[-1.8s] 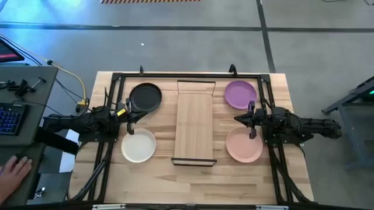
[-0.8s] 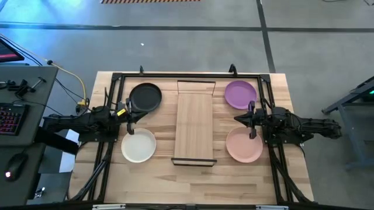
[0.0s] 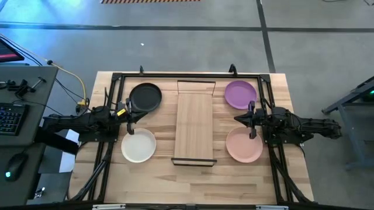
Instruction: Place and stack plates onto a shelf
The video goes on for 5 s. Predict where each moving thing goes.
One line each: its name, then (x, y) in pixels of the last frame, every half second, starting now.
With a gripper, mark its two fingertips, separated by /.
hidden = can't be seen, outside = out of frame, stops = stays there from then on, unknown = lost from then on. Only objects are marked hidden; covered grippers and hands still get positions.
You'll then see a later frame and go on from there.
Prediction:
robot's right gripper: (234, 118)/(234, 118) (234, 118)/(234, 118) (234, 118)/(234, 118) (234, 118)/(234, 118) (234, 118)/(234, 118) (246, 107)/(246, 107) (260, 83)/(260, 83) (245, 72)/(245, 72) (238, 89)/(238, 89) (244, 101)/(250, 104) (245, 103)/(252, 107)

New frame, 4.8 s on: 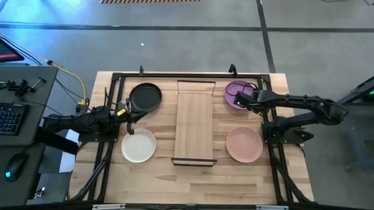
purple plate: (240, 94) (240, 94) (240, 94) (240, 94) (240, 97) (240, 101) (237, 102) (228, 109) (206, 109) (196, 108) (193, 107)
robot's right gripper: (245, 102)/(252, 106) (246, 101)/(253, 106) (246, 107)/(253, 111) (246, 103)/(252, 108) (250, 105)/(250, 106) (254, 107)/(254, 107) (253, 106)/(253, 106) (246, 112)/(246, 112) (219, 110)/(219, 110) (209, 110)/(209, 110) (212, 106)/(212, 106)

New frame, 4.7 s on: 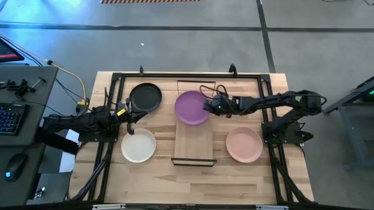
robot's left gripper: (148, 113)/(148, 113) (148, 113)/(148, 113) (148, 113)/(148, 113) (148, 113)/(148, 113) (148, 113)/(148, 113) (147, 111)/(147, 111) (144, 108)/(144, 108) (144, 107)/(144, 107) (144, 106)/(144, 106) (141, 88)/(142, 90) (140, 102)/(147, 104)
robot's right gripper: (208, 109)/(208, 109) (211, 105)/(211, 105) (211, 105)/(211, 105) (212, 104)/(216, 104) (217, 95)/(221, 94) (217, 101)/(219, 98) (218, 105)/(220, 101) (224, 105)/(225, 102) stops

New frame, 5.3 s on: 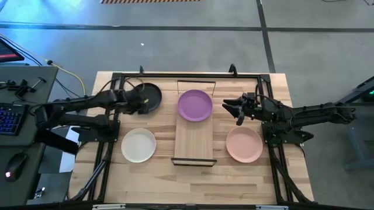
black plate: (146, 97) (146, 97) (148, 100) (151, 104) (155, 108) (168, 108) (187, 106) (198, 105) stops
robot's left gripper: (135, 111)/(142, 111) (136, 114)/(142, 110) (136, 112)/(139, 109) (140, 111)/(140, 111) (134, 104)/(134, 104) (160, 111)/(160, 111) (177, 108)/(177, 108) (181, 104)/(181, 104) stops

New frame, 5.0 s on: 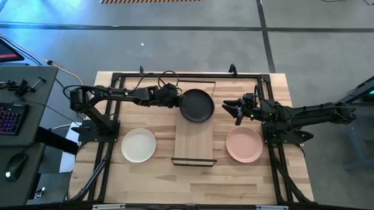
robot's left gripper: (180, 103)/(182, 103) (177, 96)/(181, 96) (163, 101)/(163, 101) (171, 107)/(171, 107) (181, 108)/(181, 108) (183, 106)/(183, 106) (167, 95)/(167, 95) (159, 93)/(159, 93) stops
robot's right gripper: (223, 105)/(224, 102) (223, 105)/(224, 103) (220, 112)/(220, 112) (222, 110)/(223, 110) (220, 109)/(221, 109) (219, 108)/(219, 108) (217, 107)/(217, 107) (217, 105)/(217, 105) stops

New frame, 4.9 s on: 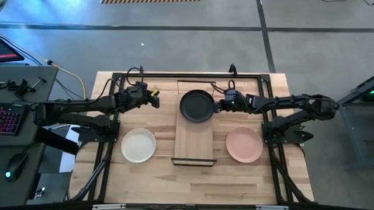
pink plate: (244, 145) (244, 145) (244, 145) (244, 145) (244, 145) (244, 145) (243, 145) (243, 144) (241, 143) (238, 140) (235, 138)
robot's right gripper: (215, 103)/(215, 103) (213, 99)/(213, 99) (219, 99)/(219, 99) (219, 99)/(219, 99) (219, 100)/(219, 100) (239, 128)/(243, 124) (244, 133)/(249, 127) (244, 131)/(248, 126) (246, 132)/(249, 129) (248, 132)/(248, 132) (249, 126)/(249, 126)

